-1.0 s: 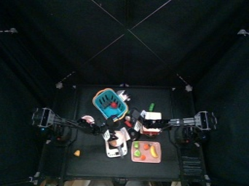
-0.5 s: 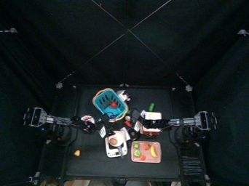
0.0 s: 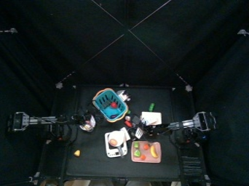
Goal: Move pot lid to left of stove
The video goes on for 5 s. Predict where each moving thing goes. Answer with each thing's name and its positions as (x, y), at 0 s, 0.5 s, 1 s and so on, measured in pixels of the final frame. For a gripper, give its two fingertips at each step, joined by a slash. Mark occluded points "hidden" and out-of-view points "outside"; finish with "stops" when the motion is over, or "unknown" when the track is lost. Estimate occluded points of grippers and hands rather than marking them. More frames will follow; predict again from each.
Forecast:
black pot lid: (133, 134) (133, 134) (133, 134) (133, 134) (133, 134) (132, 134) (131, 134) (128, 132) (116, 136) (102, 142) (99, 147)
robot's left gripper: (103, 113)/(106, 119) (102, 111)/(104, 119) (100, 113)/(103, 121) (99, 113)/(101, 121) (99, 113)/(101, 121) (99, 113)/(101, 121) (99, 113)/(101, 121) (99, 113)/(101, 121) (95, 110)/(98, 117) (91, 107)/(96, 114) (91, 107)/(96, 114)
robot's right gripper: (130, 131)/(134, 125) (131, 134)/(136, 128) (131, 137)/(135, 130) (130, 139)/(134, 131) (131, 138)/(134, 131) (131, 138)/(134, 132) (131, 135)/(134, 129) (130, 132)/(133, 126) (115, 140)/(118, 134) (103, 147)/(105, 140) (96, 153)/(98, 146)

